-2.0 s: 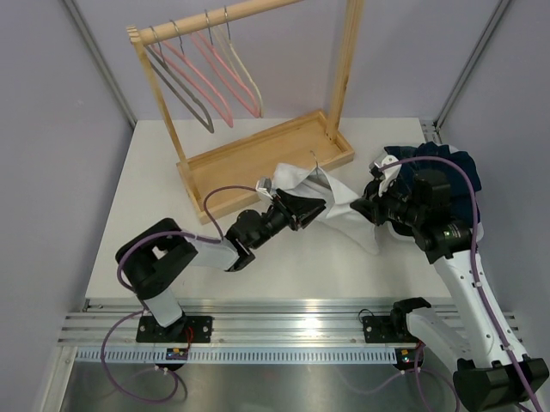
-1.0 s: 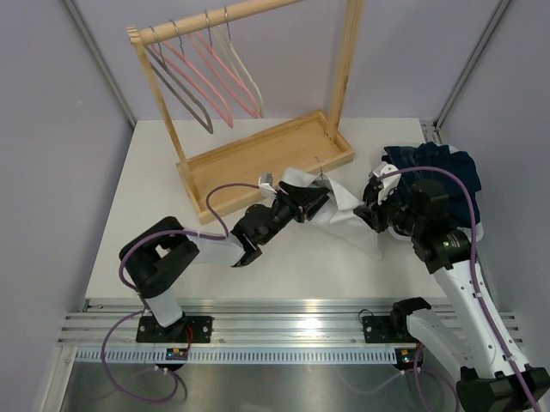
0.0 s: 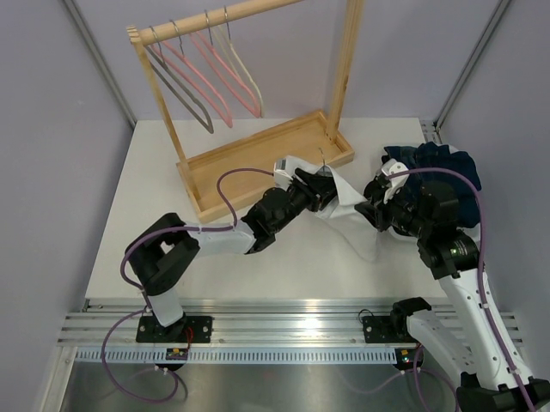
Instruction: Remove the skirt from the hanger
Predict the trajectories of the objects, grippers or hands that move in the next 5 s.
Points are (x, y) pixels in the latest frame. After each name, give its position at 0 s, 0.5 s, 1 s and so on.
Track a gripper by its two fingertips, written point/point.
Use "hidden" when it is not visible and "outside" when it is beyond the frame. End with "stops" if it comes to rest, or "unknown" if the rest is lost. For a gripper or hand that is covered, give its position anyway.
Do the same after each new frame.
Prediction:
white skirt: (336, 203) (338, 205) (325, 203) (305, 210) (298, 228) (293, 245) (292, 250) (291, 252) (303, 242) (315, 241) (316, 255)
grey hanger: (326, 191) (327, 193) (320, 196) (305, 209) (298, 232) (294, 251) (294, 253) (292, 253) (290, 246) (294, 241) (291, 254)
robot's left gripper: (340, 186)/(342, 178) (342, 184)/(343, 180) (341, 188)/(342, 186) (319, 225)/(321, 225) (297, 255)/(299, 258) (295, 274)/(296, 277) (295, 276)/(296, 279) (294, 277)/(295, 280) (290, 271)/(291, 273) (287, 277)/(288, 279) (288, 285)/(289, 286)
robot's right gripper: (357, 205)/(358, 203) (358, 208)/(359, 207) (347, 231)/(365, 208) (348, 247)/(357, 213) (328, 210)/(339, 189) (325, 220)/(322, 186) (321, 233)/(316, 209) (317, 219)/(317, 219) (341, 203)/(341, 203) (352, 193)/(352, 193) (346, 219)/(346, 216)

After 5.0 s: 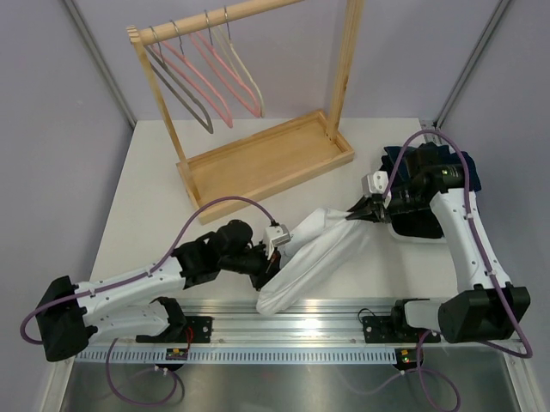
white skirt: (316, 255) (315, 260) (311, 265) (310, 267) (320, 271) (324, 271) (320, 266) (315, 262) stops
grey hanger: (290, 254) (293, 258) (291, 258) (289, 258) (303, 264) (306, 264) (300, 256) (297, 250) stops
robot's left gripper: (288, 285)/(289, 286) (291, 283)/(292, 284) (288, 282)/(289, 283) (285, 279)/(285, 281) (298, 291)/(298, 292) (304, 291)/(305, 292) (292, 277)/(292, 278) (286, 269)/(287, 270) (283, 268)/(284, 269) (278, 283)/(279, 284) (287, 275)/(288, 276)
robot's right gripper: (346, 216)/(346, 214) (344, 234)/(337, 205) (320, 261)/(311, 239) (315, 254)/(315, 254) (315, 259)/(315, 259) (315, 255)/(315, 255) (339, 244)/(339, 244) (357, 235)/(357, 235) (355, 223)/(355, 223) (351, 231)/(352, 221) (324, 217)/(335, 202)

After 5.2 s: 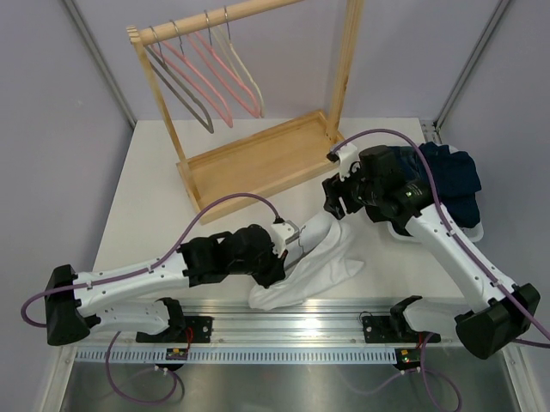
white skirt: (311, 264) (306, 262) (302, 259) (301, 254) (297, 257) (292, 260) (291, 260) (289, 267) stops
grey hanger: (296, 251) (293, 246) (291, 241) (289, 235) (289, 230) (290, 225) (297, 223) (305, 245) (303, 246) (307, 240) (313, 234)
robot's left gripper: (284, 274)/(284, 275) (278, 269)/(279, 270) (266, 262)/(267, 262) (265, 257)/(266, 258) (258, 258)/(259, 259) (269, 250)/(270, 251) (283, 246)/(283, 246) (285, 256)/(286, 257) (281, 258)/(281, 260) (279, 257)/(280, 258) (272, 246)/(278, 254)
robot's right gripper: (325, 207)/(342, 194) (323, 215)/(333, 206) (334, 203)/(334, 203) (345, 190)/(345, 190) (348, 199)/(348, 199) (339, 214)/(339, 214) (350, 219)/(354, 195) (333, 242)/(321, 217) (326, 242)/(323, 235) (327, 238)/(326, 237) (353, 206)/(353, 205)

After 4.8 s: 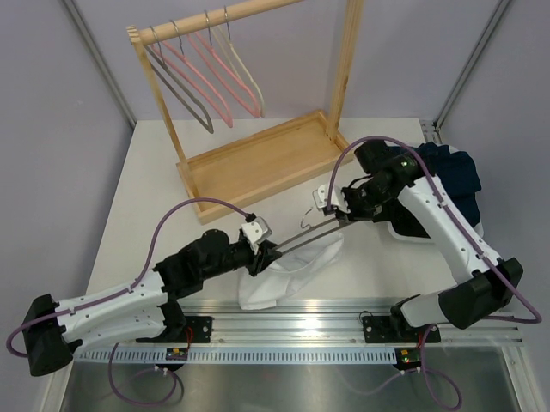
grey hanger: (313, 234) (312, 232) (311, 230) (303, 238) (301, 248) (297, 235) (292, 194) (296, 193) (301, 196) (301, 193) (301, 191)
robot's left gripper: (278, 248)/(282, 254) (259, 242)/(274, 258) (270, 227)/(286, 251) (302, 237)/(307, 250) (304, 247)/(304, 247) (294, 241)/(295, 241) (289, 197)/(289, 197) (303, 181)/(303, 180) (298, 188)/(298, 188) stops
robot's right gripper: (339, 222)/(338, 222) (359, 199)/(359, 198) (345, 215)/(344, 214) (338, 221)/(337, 220) (339, 229)/(335, 220) (339, 216)/(336, 186) (331, 225)/(340, 198) (313, 216)/(330, 192) (315, 213)/(329, 189) (314, 220)/(324, 196) (312, 219)/(321, 195)

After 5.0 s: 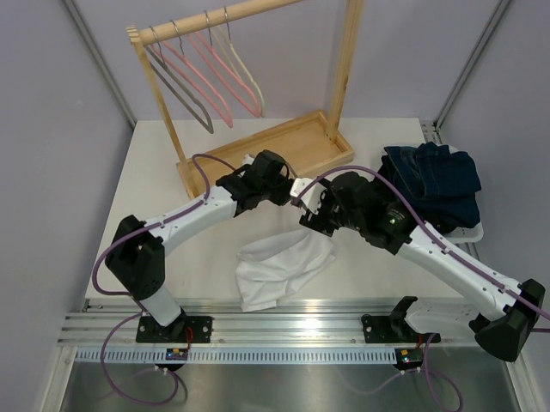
grey hanger: (301, 191) (302, 188) (306, 189) (319, 177) (334, 156) (340, 89) (324, 45) (307, 46) (306, 36) (309, 28) (307, 34)
robot's left gripper: (298, 189)/(298, 189) (304, 187)/(304, 187) (302, 187)/(303, 184) (296, 196)/(309, 172) (293, 195)/(308, 177) (267, 220)/(286, 222) (250, 235)/(268, 242) (245, 241)/(264, 249) stops
robot's right gripper: (312, 219)/(321, 196) (316, 220)/(321, 203) (320, 201)/(320, 201) (339, 189)/(339, 189) (357, 179)/(358, 179) (368, 110)/(369, 110) (344, 71)/(344, 71) (329, 70)/(329, 70) (342, 55)/(342, 55) (321, 56)/(322, 56) (312, 77)/(312, 76)

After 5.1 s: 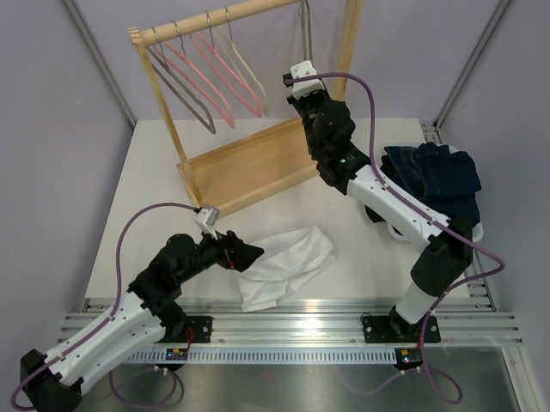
white skirt: (284, 267) (284, 267) (284, 267) (284, 267) (284, 267) (285, 263) (295, 247) (314, 223) (316, 221) (351, 190) (395, 154)
grey hanger: (307, 36) (297, 47) (300, 46) (300, 46) (300, 46) (299, 44) (298, 44) (298, 43) stops
robot's left gripper: (243, 241)/(262, 249) (243, 242)/(262, 249) (237, 244)/(258, 252) (241, 253)/(263, 260) (251, 251)/(273, 266) (275, 267)/(279, 271) (297, 235)/(297, 235) (331, 216)/(331, 217) (339, 212)/(340, 212) (314, 190)/(321, 208) (269, 214)/(285, 232)
robot's right gripper: (311, 78)/(311, 78) (297, 107)/(330, 89) (311, 197)/(319, 160) (316, 261)/(307, 229) (317, 266)/(309, 235) (321, 261)/(315, 228) (335, 253)/(333, 220) (327, 237)/(328, 203) (322, 225)/(322, 215) (333, 217)/(335, 207) (422, 146)/(432, 143)

